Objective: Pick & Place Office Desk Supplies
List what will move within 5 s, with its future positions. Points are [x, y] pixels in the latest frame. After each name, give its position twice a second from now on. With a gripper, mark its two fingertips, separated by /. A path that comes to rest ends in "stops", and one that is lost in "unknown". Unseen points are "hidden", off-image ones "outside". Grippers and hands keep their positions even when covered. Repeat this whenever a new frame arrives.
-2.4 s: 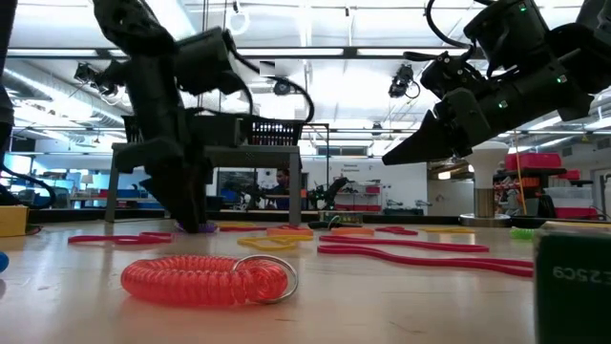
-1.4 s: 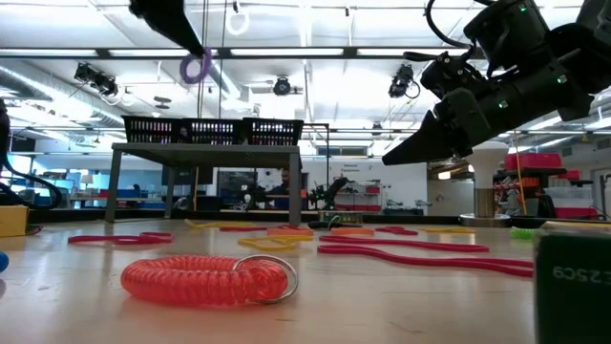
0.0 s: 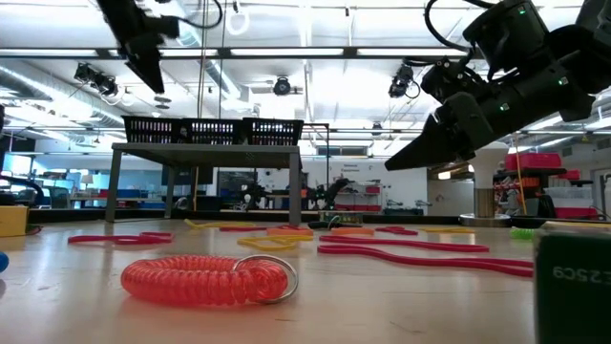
yellow and green crayon box: [10, 221] [10, 221] [10, 221] [10, 221] [16, 223] [17, 224] [21, 221] [52, 207] [117, 191] [144, 188] [142, 189]
robot's left gripper: [159, 92]/[162, 92] [134, 80]/[131, 78] [39, 147]/[27, 144] [20, 206]/outside [42, 196]/[40, 196] [31, 200]/outside [18, 217]/outside [68, 179]/[67, 179] [138, 151]/[138, 151] [150, 165]/[150, 165] [140, 158]/[140, 159]
robot's right gripper: [387, 167]/[387, 167] [381, 155]/[381, 155] [379, 131]/[379, 131] [381, 115]/[380, 115] stops

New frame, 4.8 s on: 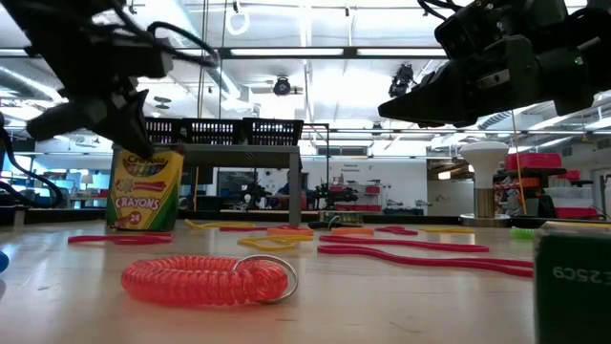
yellow and green crayon box: [145, 189] [138, 189] [131, 189] [125, 189] [121, 185] [135, 153] [175, 102] [213, 76] [220, 103] [221, 121] [225, 127]
robot's left gripper: [144, 160]/[144, 162] [136, 157]/[132, 161] [140, 130]/[127, 135] [147, 137]/[133, 144] [125, 144]/[124, 144] [139, 123]/[139, 123] [186, 54]/[186, 54] [216, 41]/[216, 41] [224, 84]/[224, 84] [225, 105]/[225, 105] [228, 111]/[228, 111]

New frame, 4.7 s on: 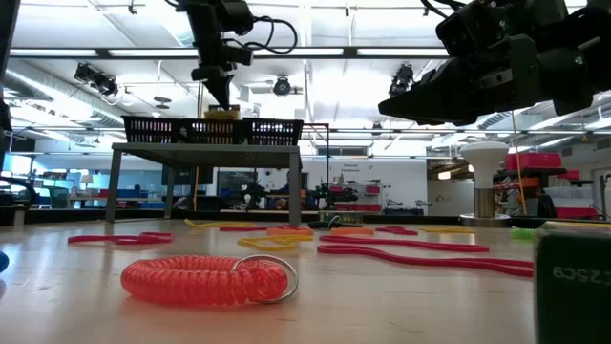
yellow rubber band: [447, 229] [447, 229] [447, 229] [447, 229] [447, 229] [447, 229] [447, 229] [447, 229] [441, 224] [426, 210] [400, 189]
robot's left gripper: [227, 108]/[227, 109] [230, 110]/[229, 111] [229, 109]/[228, 110] [238, 72]/[238, 72] [259, 81]/[258, 81] [219, 97]/[218, 97] [214, 102]/[214, 102] [214, 103]/[214, 103] stops
robot's right gripper: [381, 108]/[381, 108] [381, 108]/[381, 108] [381, 108]/[381, 108] [375, 105]/[375, 105] [367, 117]/[367, 117] [410, 149]/[414, 150] [537, 182]/[548, 180] [449, 208]/[465, 207] [448, 230]/[463, 225] [453, 229]/[454, 229] [380, 138]/[381, 138]

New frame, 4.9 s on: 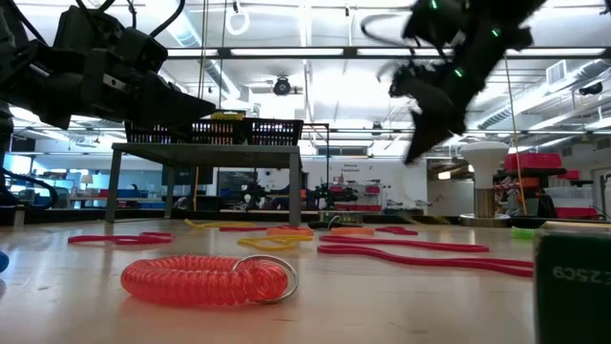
yellow rubber band: [414, 199] [344, 148] [287, 111] [284, 124] hidden hidden hidden hidden hidden hidden hidden
robot's left gripper: [213, 107]/[213, 107] [213, 107]/[213, 107] [213, 107]/[213, 107] [213, 107]/[213, 107] [213, 107]/[213, 107] [213, 107]/[213, 107] [216, 104]/[215, 104] [215, 113]/[214, 113] [213, 120]/[213, 120] [212, 130]/[212, 130] [218, 137]/[218, 136]
robot's right gripper: [404, 163]/[404, 163] [319, 79]/[319, 79] [287, 94]/[287, 94] [278, 96]/[283, 98] [291, 78]/[293, 79] [343, 124]/[343, 124] [360, 160]/[361, 160] [330, 200]/[346, 205] [329, 223]/[341, 226] [326, 207]/[339, 210] [334, 214]/[345, 218]

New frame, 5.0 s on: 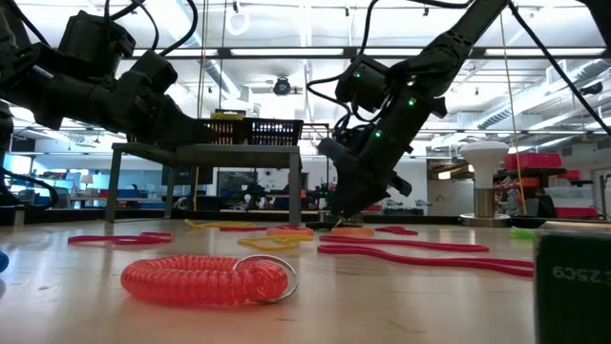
black coil keychain: [331, 226] [331, 226] [332, 226] [331, 219] [312, 185] [294, 151] [274, 119] [229, 87] [192, 86] [168, 115] hidden
robot's left gripper: [218, 137]/[218, 136] [222, 129]/[222, 128] [223, 124]/[223, 123] [221, 136]/[221, 135] [237, 132]/[237, 114] [270, 133]/[272, 118] [267, 110]/[268, 108] [227, 88]/[228, 87] [182, 72]/[184, 72] [173, 112]/[175, 112] [168, 122]/[178, 123]
robot's right gripper: [334, 214]/[345, 218] [335, 217]/[343, 220] [333, 230]/[341, 233] [335, 219]/[336, 218] [291, 137]/[292, 137] [287, 124]/[288, 123] [285, 118]/[294, 116] [326, 138]/[334, 134] [337, 152]/[338, 152] stops

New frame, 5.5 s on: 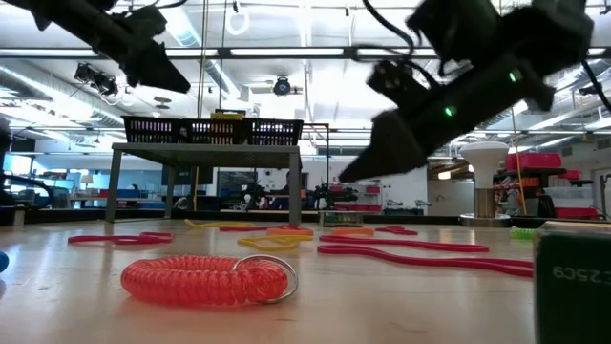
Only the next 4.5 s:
red rubber band: [121, 238] [121, 238] [121, 238] [120, 238] [120, 238] [151, 168] [221, 71] [258, 96] [270, 127] [268, 110]
robot's left gripper: [189, 93]/[191, 90] [207, 111]/[207, 111] [184, 155]/[172, 152] [160, 209]/[138, 212] [131, 242]/[119, 246] [149, 167]/[149, 167] [249, 40]/[249, 40] [267, 87]/[267, 87] [274, 116]/[275, 116] [270, 87]/[272, 87]
robot's right gripper: [342, 179]/[342, 179] [358, 171]/[358, 171] stops

